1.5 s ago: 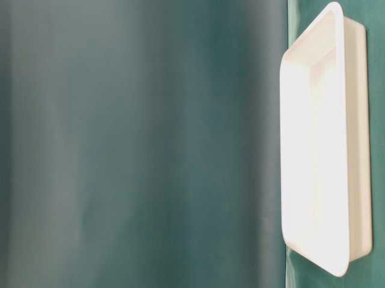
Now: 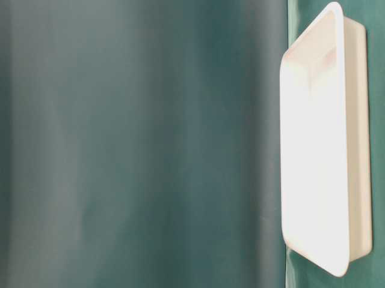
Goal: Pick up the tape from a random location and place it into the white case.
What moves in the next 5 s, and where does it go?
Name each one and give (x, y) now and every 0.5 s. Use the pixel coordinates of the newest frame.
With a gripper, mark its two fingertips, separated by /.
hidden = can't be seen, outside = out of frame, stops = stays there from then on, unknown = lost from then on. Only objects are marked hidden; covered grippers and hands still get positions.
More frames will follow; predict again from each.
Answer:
robot's left gripper: outside outside outside (70, 206)/(30, 242) (71, 92)/(30, 85) (84, 90)/(46, 81) (127, 70)/(101, 50) (154, 78)/(141, 59) (155, 79)/(141, 58) (164, 82)/(152, 61) (237, 76)/(252, 51)

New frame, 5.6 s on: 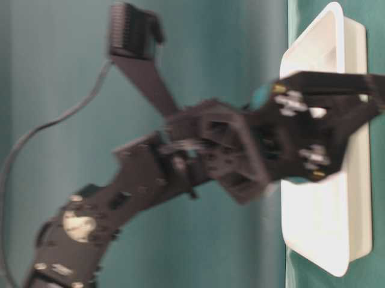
red tape roll: hidden hidden hidden hidden hidden hidden (281, 107) (187, 95) (136, 105) (135, 105) (139, 107)
robot's left gripper: (359, 96)/outside outside outside outside outside outside (282, 96)/(288, 92) (173, 83)/(171, 80) (126, 94)/(121, 92) stops

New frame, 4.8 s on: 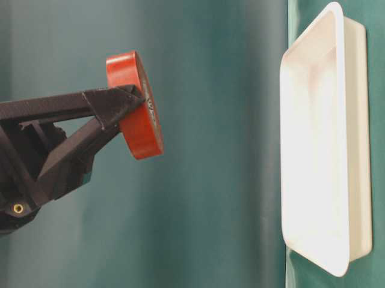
red tape roll: (135, 105) (144, 109) (188, 145) (190, 152) (192, 150) (195, 148) (219, 150) (265, 164) (302, 163) (307, 163) (328, 153)
robot's left gripper: (126, 94)/(121, 92) (140, 100)/(137, 97) (184, 134)/(184, 130) (186, 142)/(187, 137) (190, 135)/(190, 130) (191, 135)/(191, 130) (217, 139)/(219, 134) (268, 154)/(272, 149) (303, 152)/(308, 146) (307, 151)/(312, 146) (296, 146)/(319, 126)

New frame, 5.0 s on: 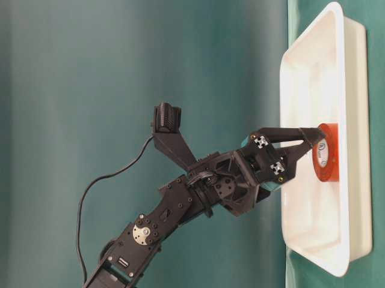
robot's left gripper: (296, 146)/(319, 126) (295, 148)/(317, 128) (215, 148)/(223, 128) (204, 148)/(211, 129) (218, 128)/(230, 117) (175, 180)/(176, 183) (137, 254)/(128, 276) outside outside stops

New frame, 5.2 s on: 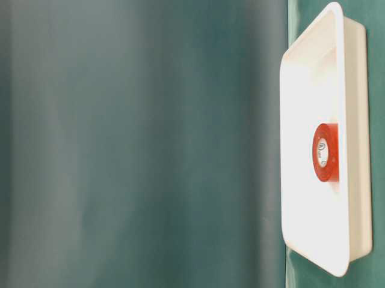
robot's right gripper: outside outside outside outside/(238, 2) outside outside/(274, 1) outside/(302, 3) outside outside outside outside

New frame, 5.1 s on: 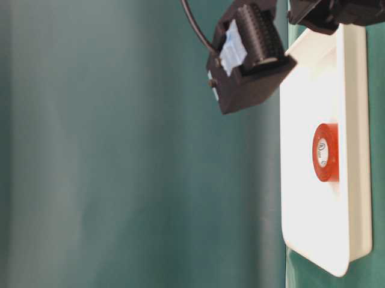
black tape roll: hidden hidden (256, 0) (238, 0) (219, 1) (201, 1) (204, 18) (207, 33) (213, 47) (218, 75) (216, 86)
robot's right gripper: outside outside outside outside outside outside (198, 28)/(195, 33) (203, 40)/(200, 39) (204, 50)/(200, 47) (210, 90)/(206, 87) (210, 92)/(206, 88)

